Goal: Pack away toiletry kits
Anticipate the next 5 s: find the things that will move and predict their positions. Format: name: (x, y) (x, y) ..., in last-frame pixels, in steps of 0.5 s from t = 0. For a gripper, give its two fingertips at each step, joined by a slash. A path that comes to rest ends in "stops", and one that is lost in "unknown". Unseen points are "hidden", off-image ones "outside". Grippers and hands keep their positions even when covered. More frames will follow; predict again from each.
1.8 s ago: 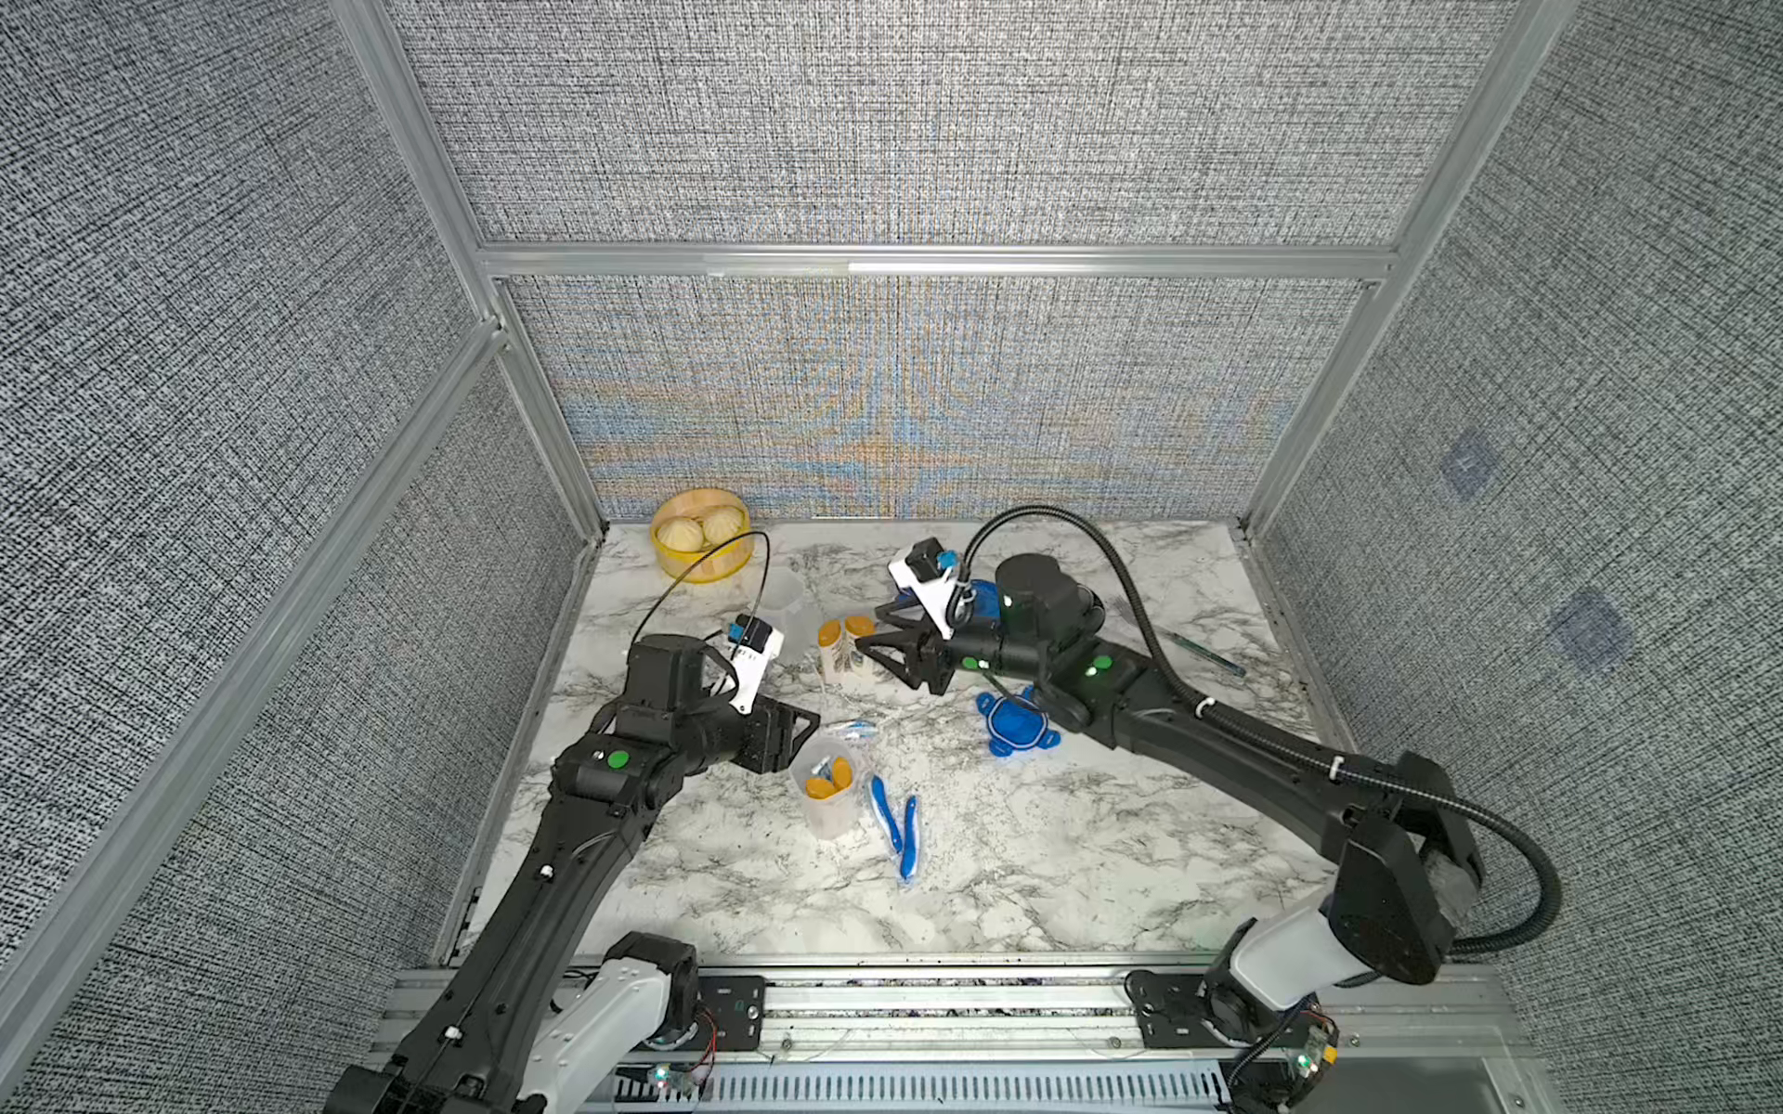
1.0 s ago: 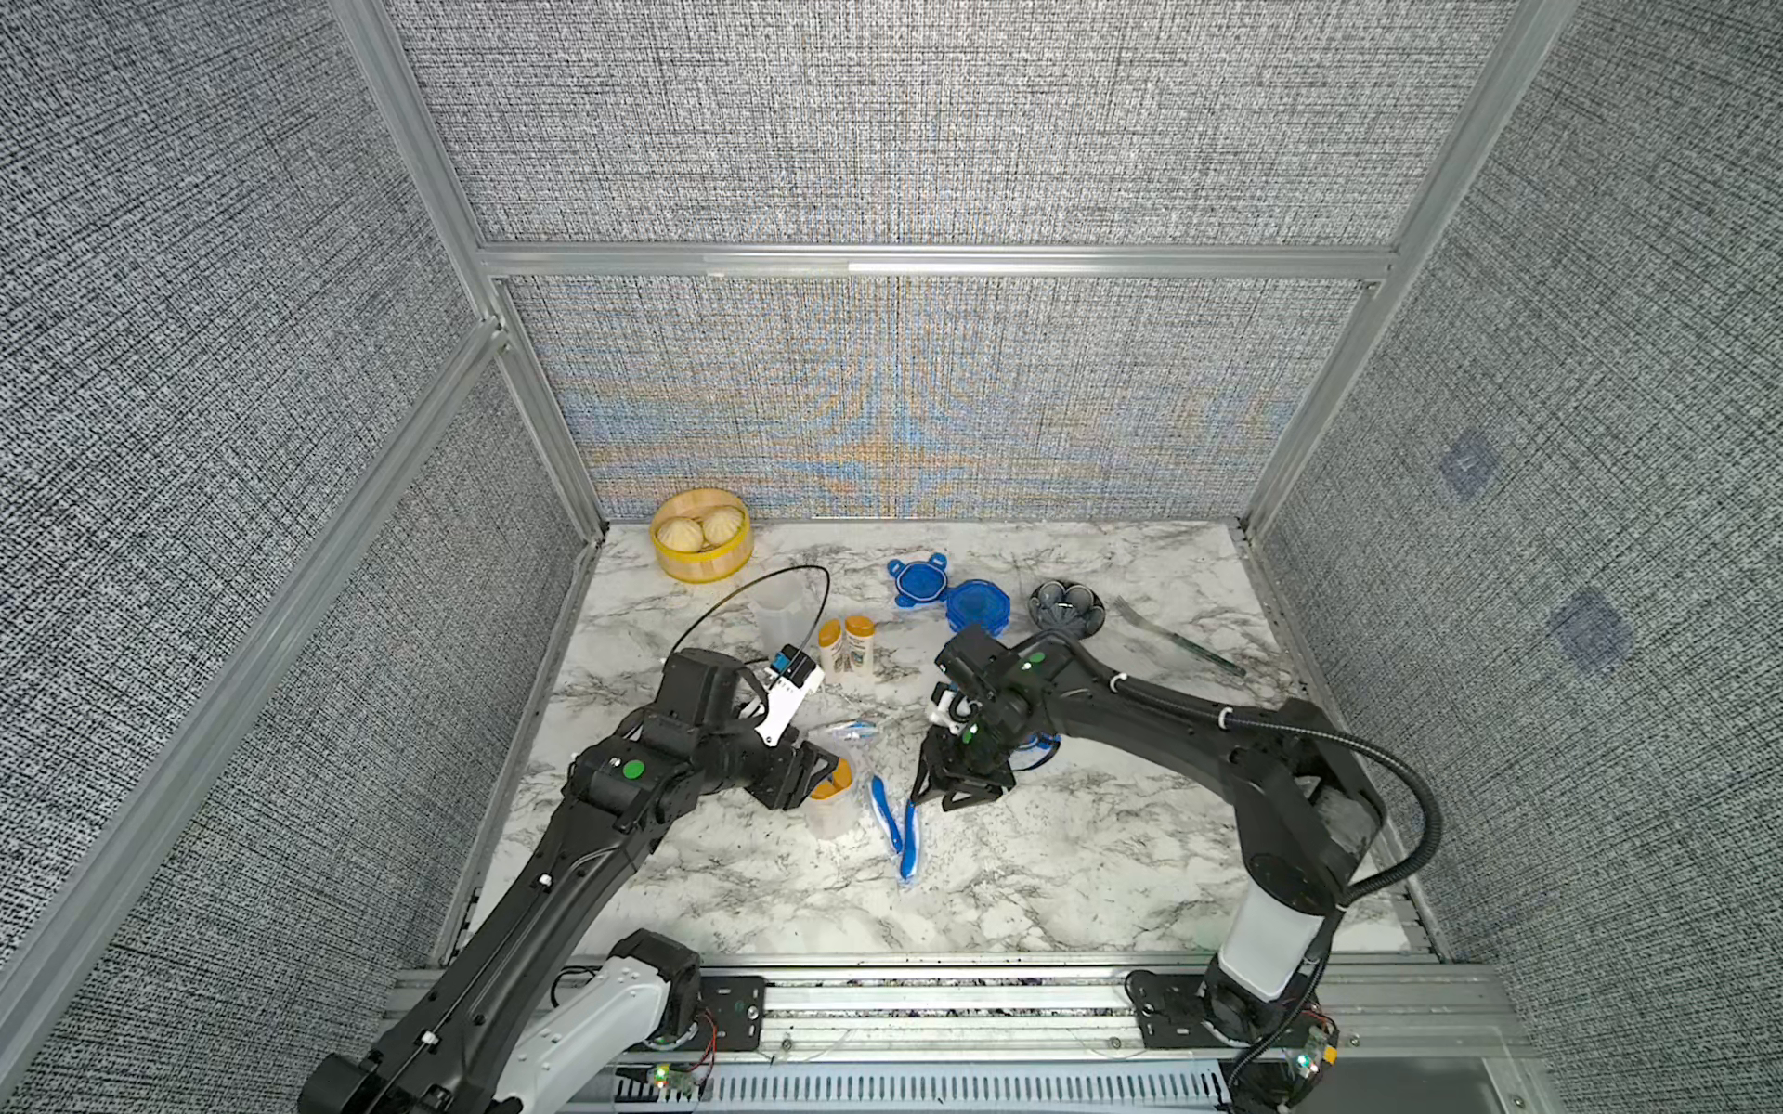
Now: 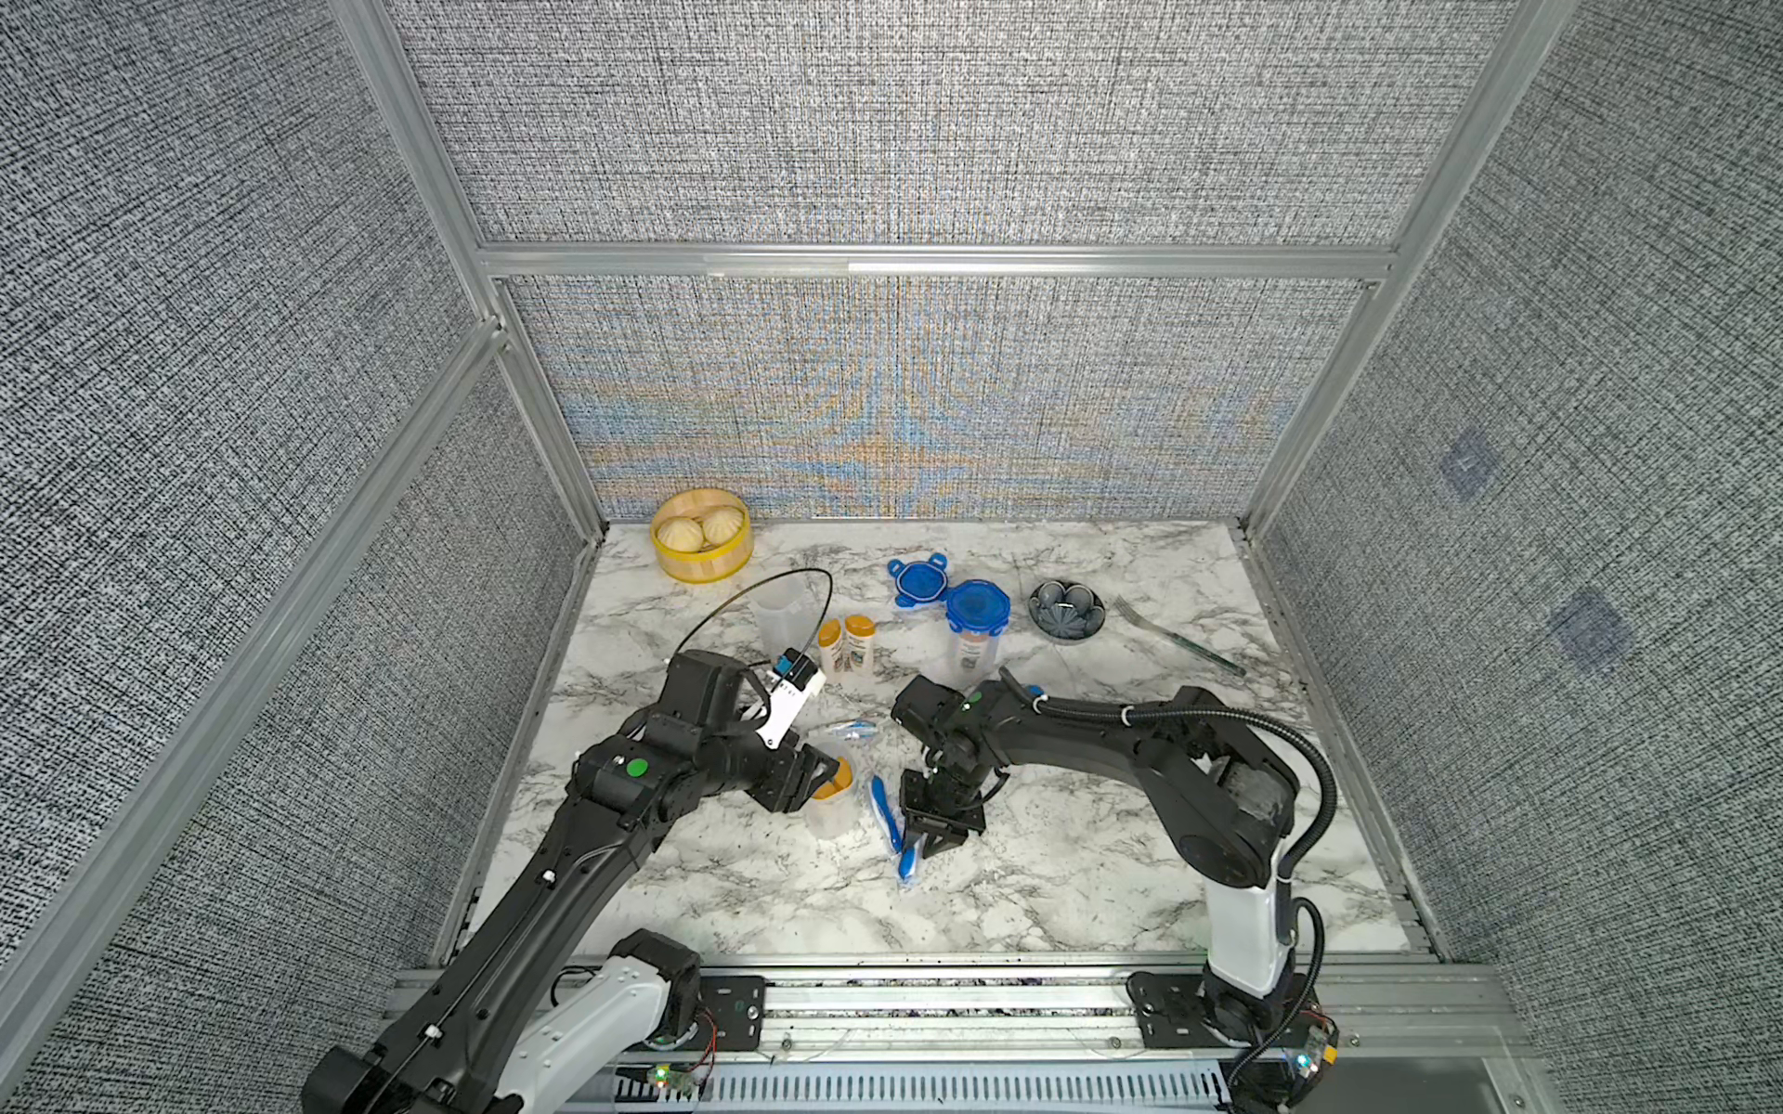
blue toothbrush: (908, 841) (913, 832) (920, 834) (927, 828) (944, 799) (942, 808) (942, 808) (950, 771) (897, 671) (827, 705) (827, 729)
robot's left gripper: (799, 741)/(835, 767) (797, 740)/(834, 766) (796, 739)/(833, 765) (794, 739)/(831, 764) (794, 740)/(831, 764) (793, 740)/(830, 764) (792, 740)/(830, 764) (789, 735)/(827, 758) (749, 713)/(793, 726) (733, 707)/(778, 714) (734, 707)/(779, 714)
robot's right gripper: (904, 850)/(923, 855) (921, 838)/(930, 841) (916, 838)/(935, 842) (921, 833)/(935, 836) (949, 798)/(960, 799) (938, 807)/(953, 807) (937, 806)/(954, 803) (947, 774)/(961, 771) (894, 680)/(907, 675) (823, 712)/(834, 702) (808, 728)/(818, 717)

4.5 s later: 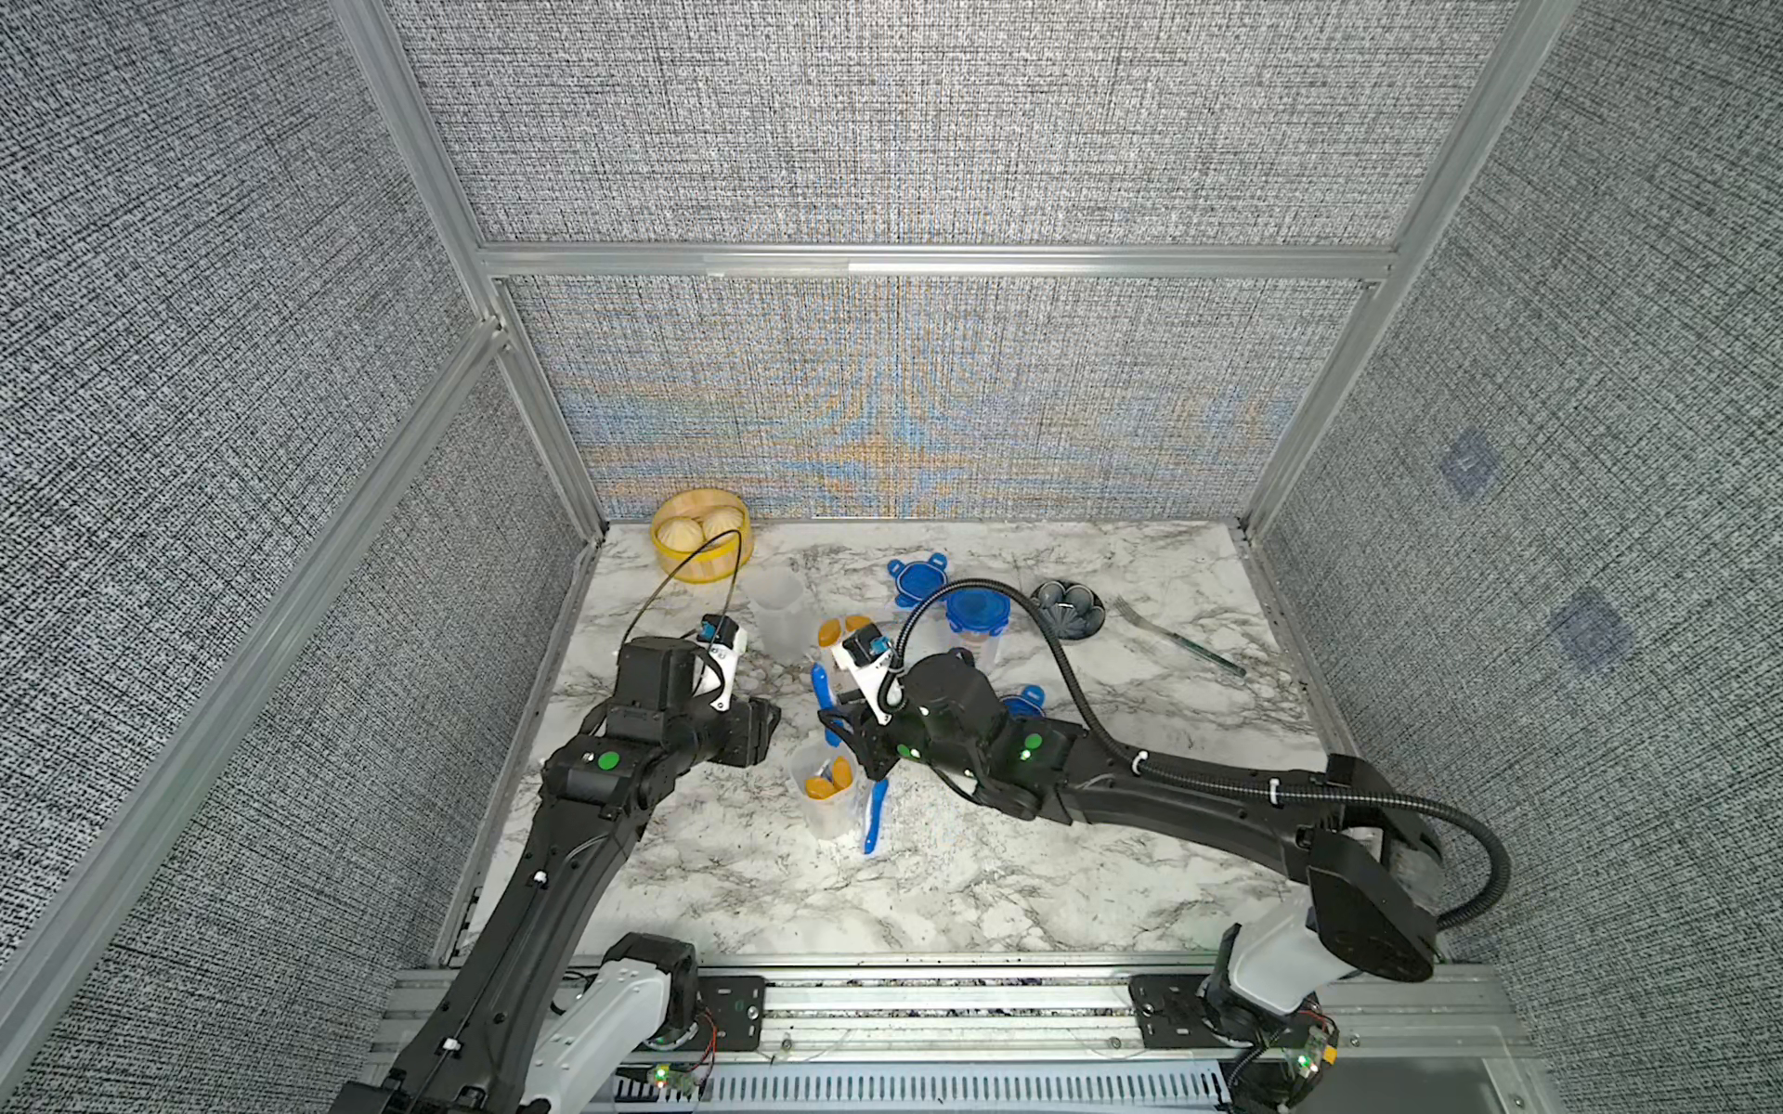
blue toothbrush: (827, 705) (827, 729) (827, 753) (827, 777) (827, 777) (827, 777) (837, 775) (857, 747) (888, 709) (905, 704) (908, 702)
clear container with orange-capped toiletries: (827, 788) (827, 788) (827, 788) (827, 788) (827, 788) (830, 788) (841, 783) (868, 755) (897, 718) (914, 712) (917, 704)
robot's left gripper: (733, 707)/(778, 714) (734, 707)/(779, 714) (734, 706)/(779, 714) (778, 720)/(814, 735) (790, 738)/(816, 751) (805, 746)/(821, 755) (817, 749)/(824, 753) (836, 726)/(840, 728) (863, 682)/(867, 684) (890, 677)/(895, 680) (884, 671)/(914, 688)
robot's right gripper: (823, 712)/(834, 702) (808, 728)/(818, 717) (812, 745)/(836, 715) (917, 656)/(939, 647) (966, 685)/(986, 680) (990, 688)/(1009, 686) (1008, 682)/(1026, 681) (1020, 685)/(1037, 688) (1043, 698)/(1063, 705) (1058, 707)/(1078, 718) (1060, 722)/(1076, 735)

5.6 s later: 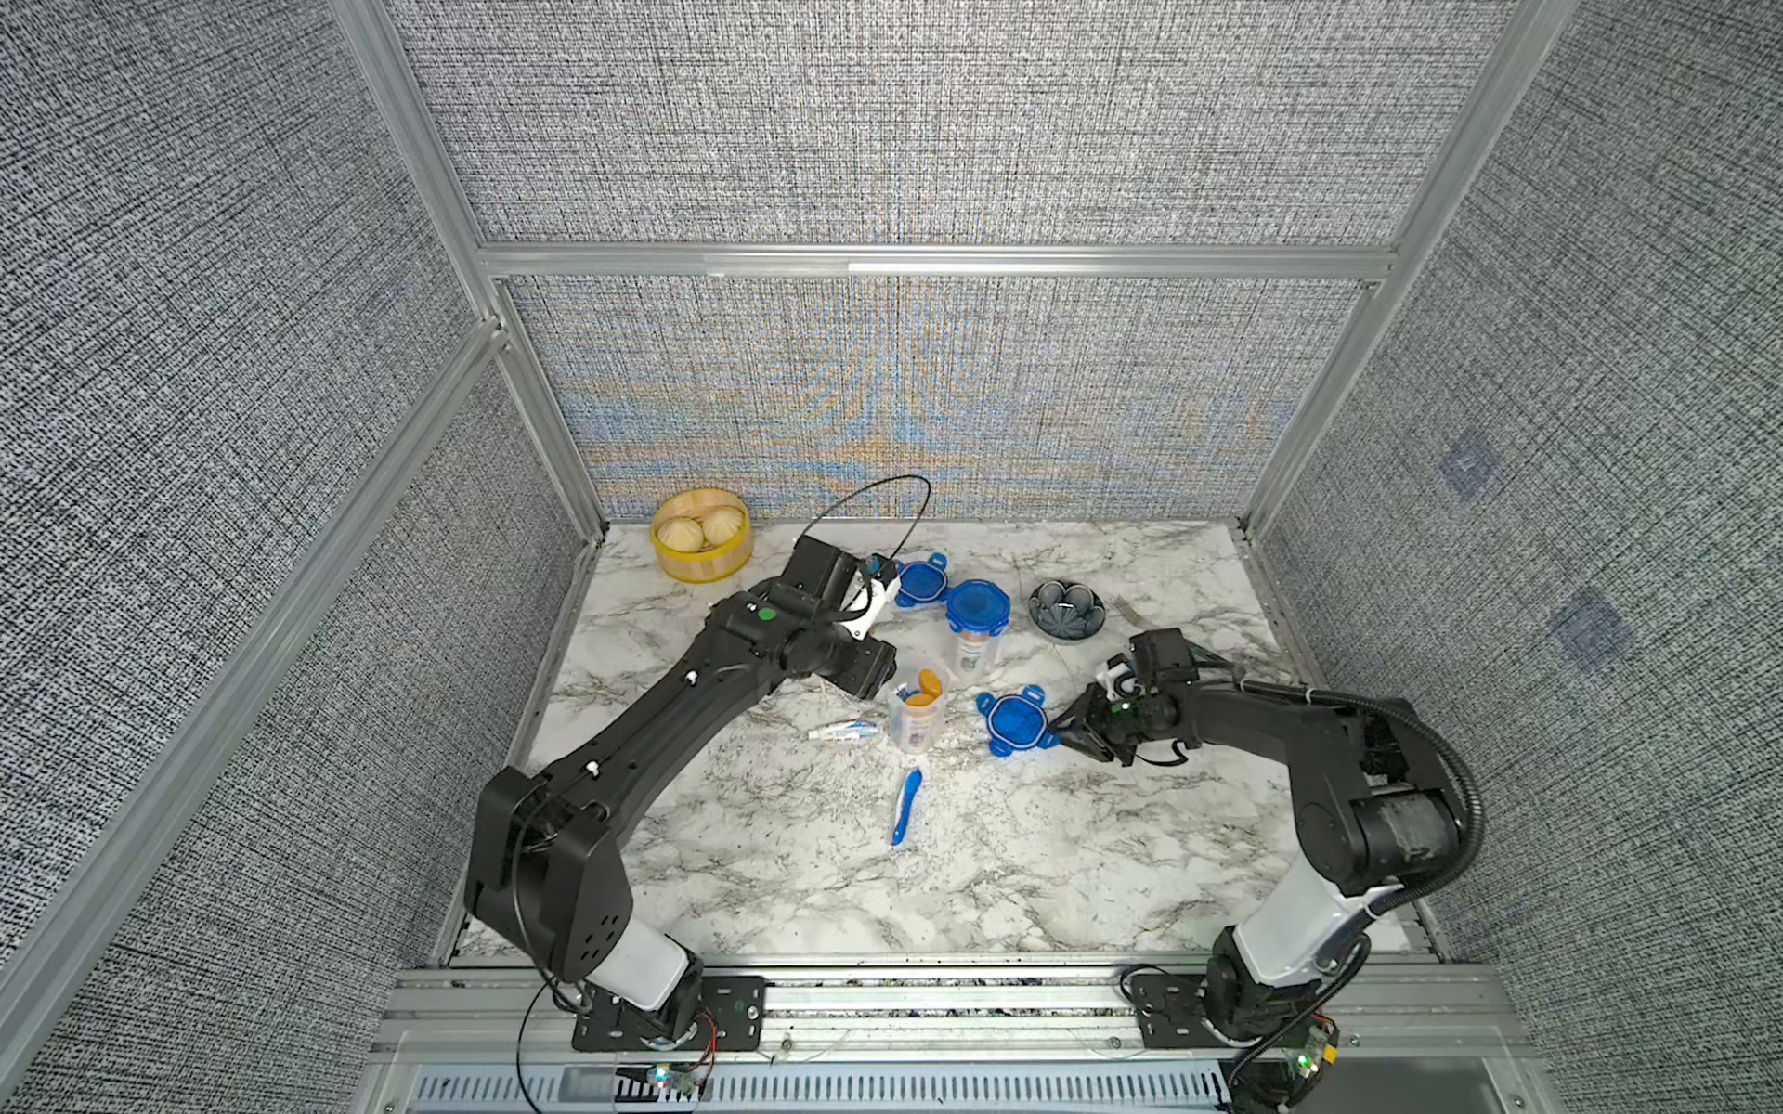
blue snap-on lid: (1017, 724) (1056, 660) (1023, 628) (990, 596) (960, 573) (942, 585) (931, 549) (940, 535) (947, 546) (946, 572) (940, 648)
robot's left gripper: (854, 649)/(893, 672) (866, 616)/(905, 641) (904, 538)/(943, 591) (951, 550)/(966, 594) (932, 575)/(934, 581) (913, 589)/(914, 596) (907, 557)/(909, 563) (923, 546)/(924, 551) (933, 551)/(934, 556) (874, 532)/(903, 576) (821, 566)/(891, 608)
robot's right gripper: (1048, 730)/(1059, 741) (1086, 665)/(1087, 665) (1073, 597)/(1074, 597) (1031, 586)/(1031, 585) (1013, 593)/(1040, 550) (1006, 628)/(1020, 579) (986, 557)/(1002, 555) (972, 550)/(980, 572) (957, 548)/(960, 560) (966, 575)/(967, 577) (962, 666)/(963, 669)

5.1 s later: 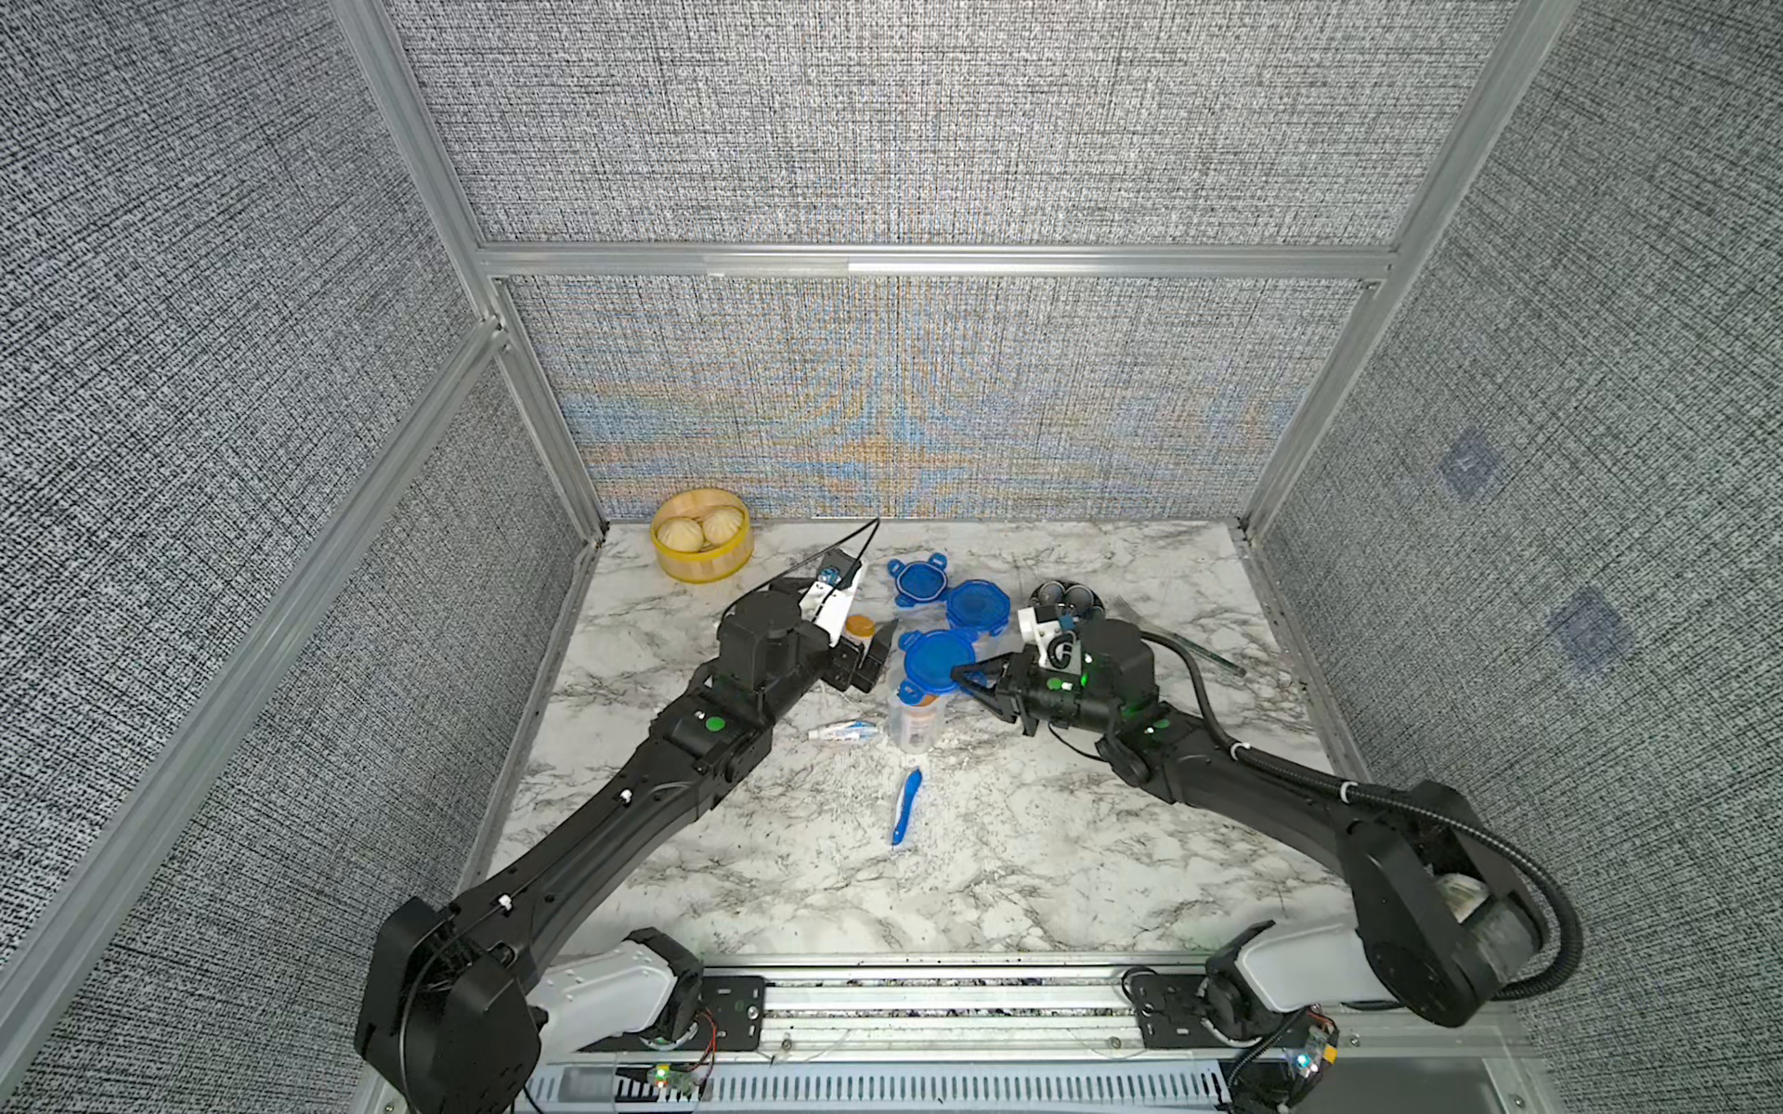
robot's left gripper: (823, 581)/(892, 622) (837, 604)/(898, 637) (849, 621)/(896, 647) (856, 637)/(894, 659) (873, 642)/(905, 665) (872, 644)/(903, 665) (865, 624)/(913, 655) (866, 652)/(909, 679) (872, 645)/(910, 672) (870, 618)/(915, 649) (790, 668)/(845, 683)
robot's right gripper: (953, 673)/(954, 675) (930, 681)/(931, 684) (928, 685)/(929, 687) (927, 686)/(928, 688) (933, 685)/(937, 697) (975, 684)/(985, 703) (986, 646)/(1029, 649) (976, 653)/(1021, 638) (976, 658)/(1020, 638) (954, 664)/(1006, 636) (907, 687)/(956, 651)

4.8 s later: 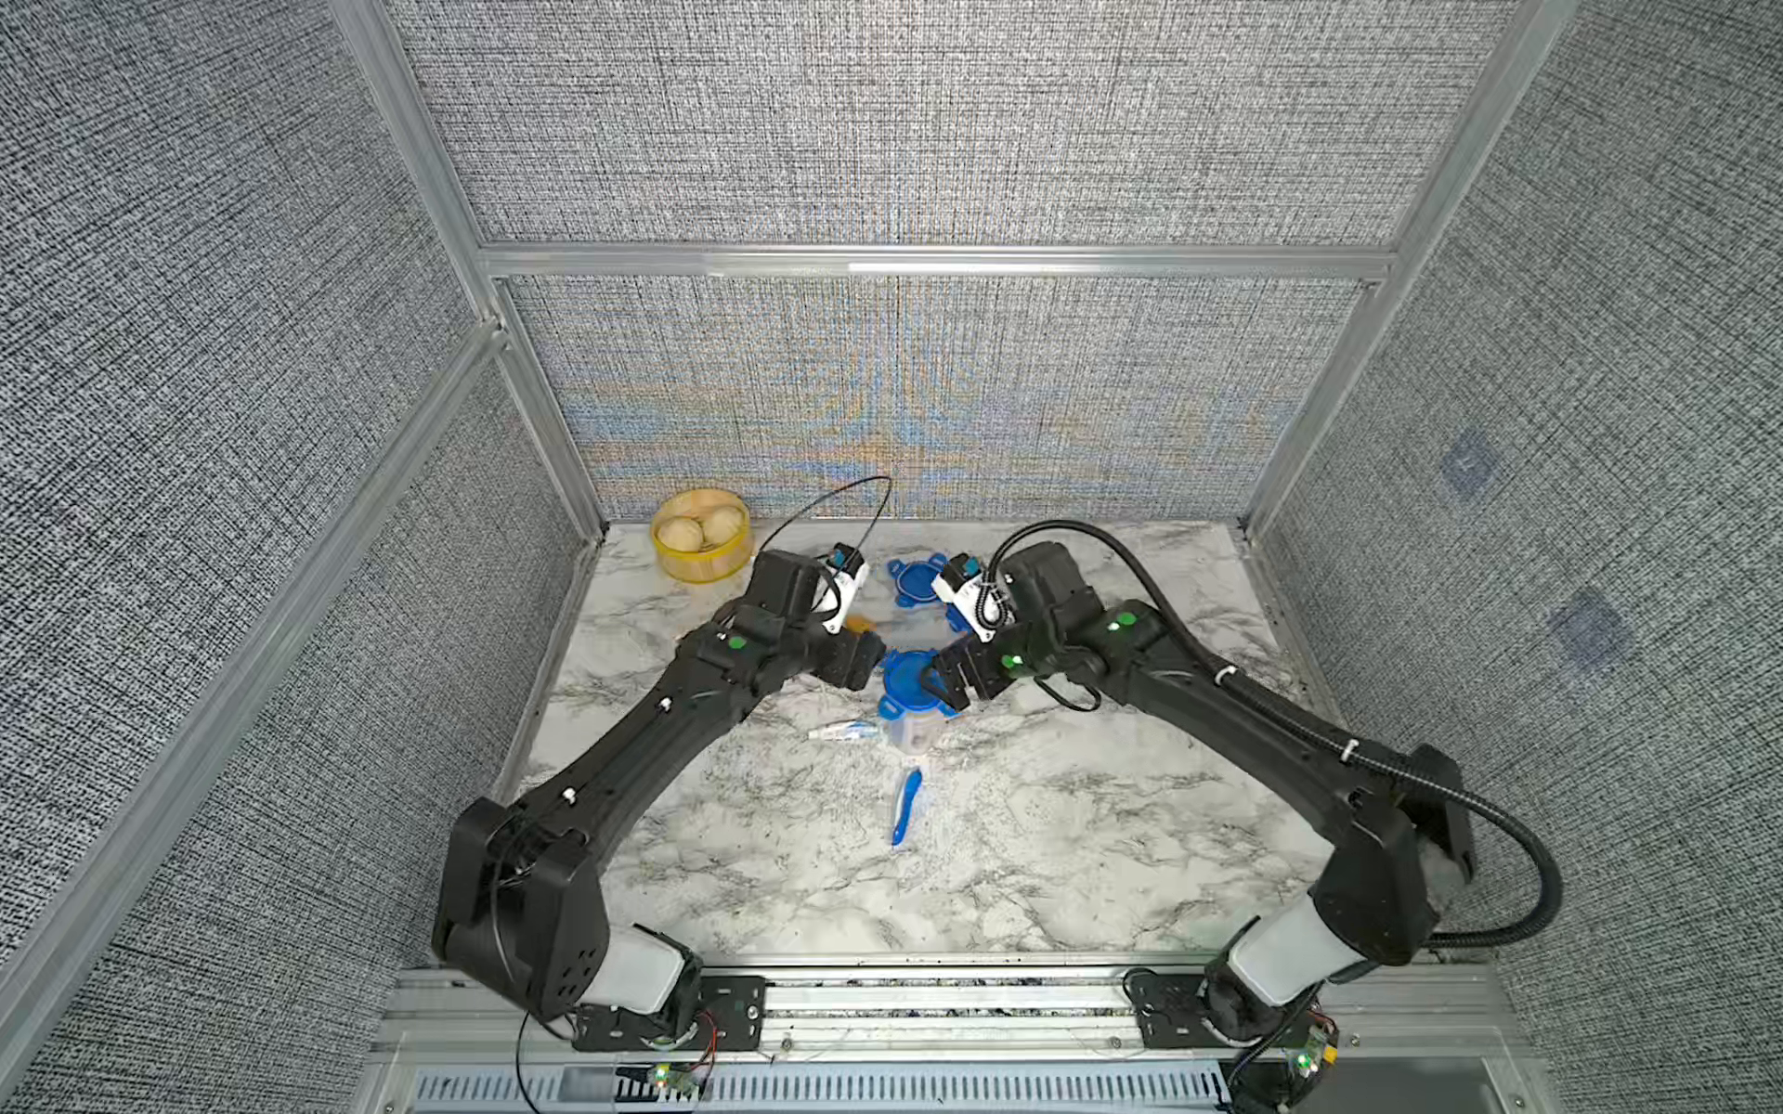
robot's left gripper: (830, 627)/(881, 651) (775, 677)/(832, 688) (778, 680)/(833, 690) (780, 680)/(834, 691) (780, 678)/(834, 690) (779, 676)/(832, 687) (794, 635)/(855, 656) (899, 644)/(941, 696) (902, 646)/(943, 699) (896, 653)/(941, 702) (899, 660)/(944, 703)
robot's right gripper: (920, 679)/(969, 645) (900, 691)/(952, 654) (892, 691)/(944, 651) (892, 697)/(942, 657) (894, 701)/(941, 663) (895, 699)/(939, 664) (920, 657)/(976, 624) (1013, 662)/(1068, 655) (1025, 664)/(1074, 663) stops

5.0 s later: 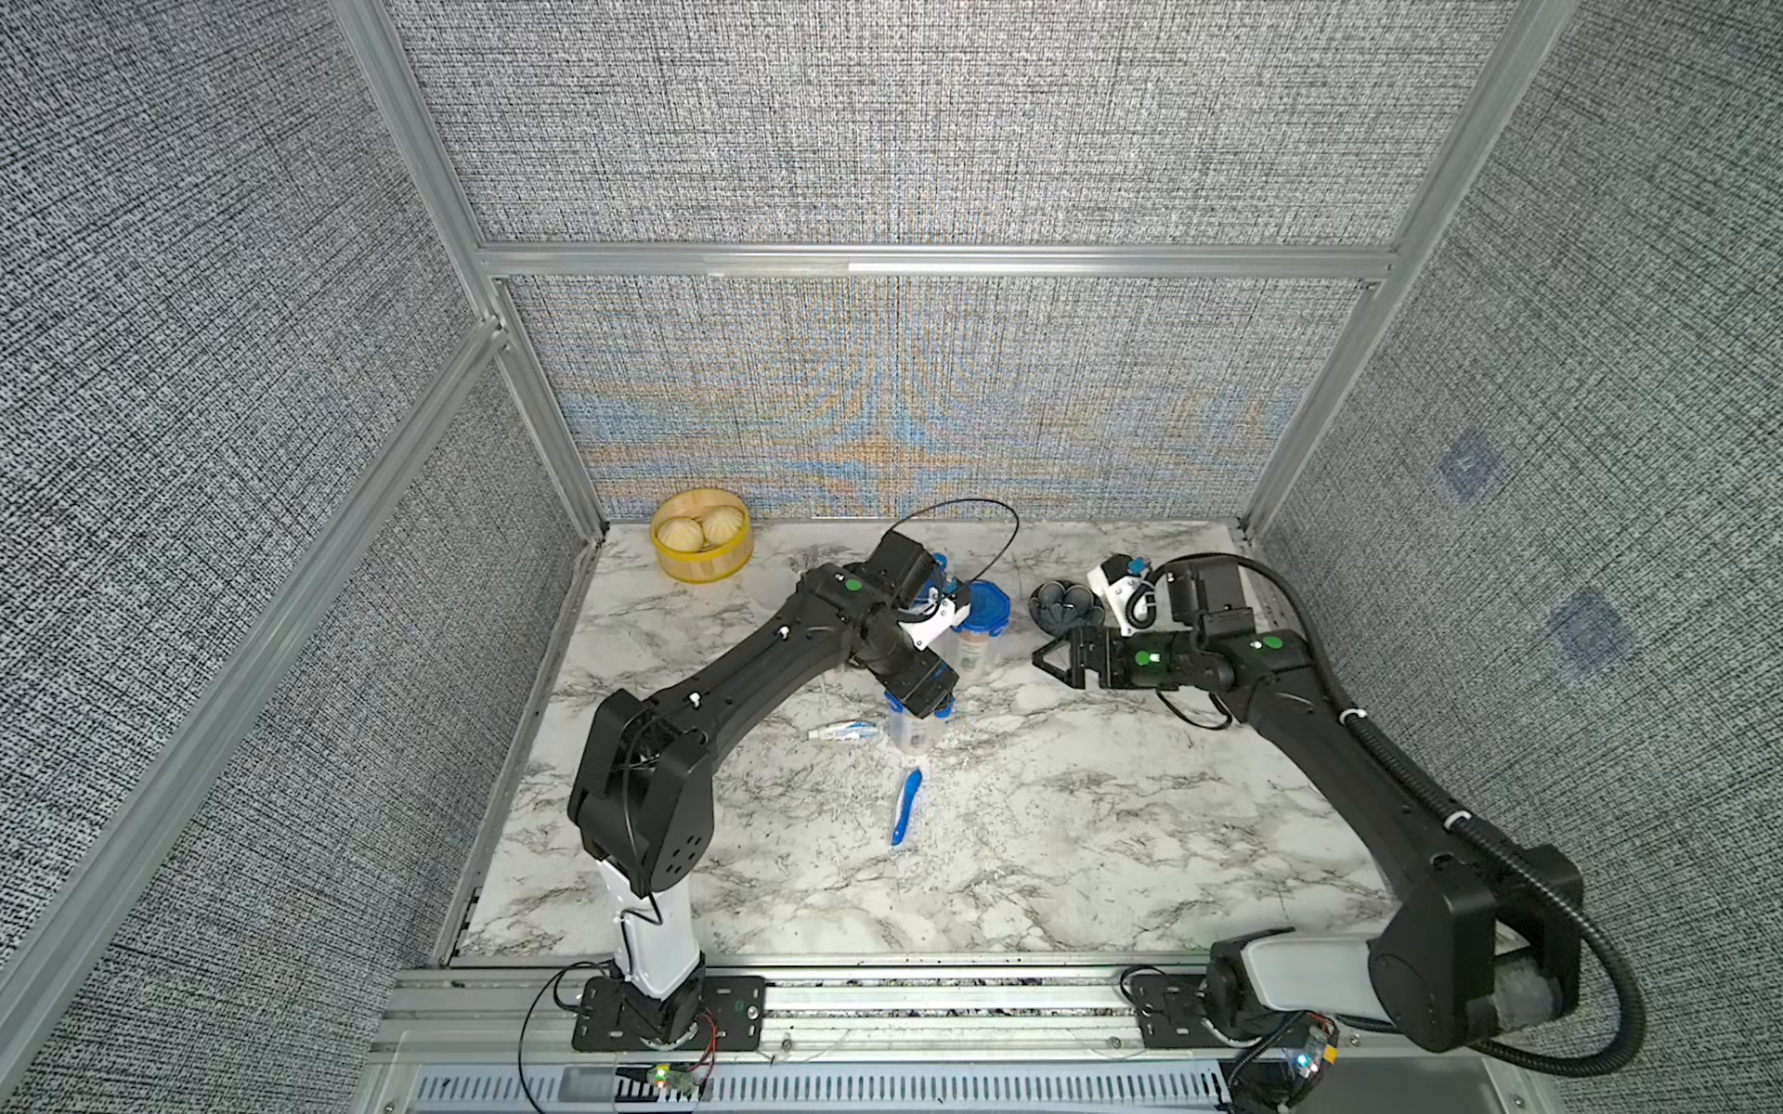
clear container with orange-capped toiletries: (917, 702) (917, 702) (933, 702) (994, 701) stops
blue snap-on lid: (919, 682) (919, 682) (936, 685) (997, 682) stops
empty clear container: (783, 607) (783, 607) (783, 607) (783, 607) (783, 607) (783, 607) (783, 607) (783, 607) (783, 607) (787, 614) (778, 670)
robot's left gripper: (899, 660)/(944, 703) (902, 666)/(940, 703) (920, 668)/(960, 708) (981, 662)/(1018, 703) (988, 650)/(1031, 700) (873, 621)/(925, 650) (727, 612)/(778, 603) (733, 579)/(764, 573) (746, 585)/(765, 583) (748, 597)/(752, 597) (720, 685)/(724, 685)
robot's right gripper: (1034, 659)/(1081, 661) (1036, 658)/(1083, 661) (1041, 657)/(1088, 661) (1051, 654)/(1098, 661) (1053, 656)/(1100, 662) (1040, 645)/(1079, 637) (914, 619)/(936, 590) (898, 619)/(916, 592) stops

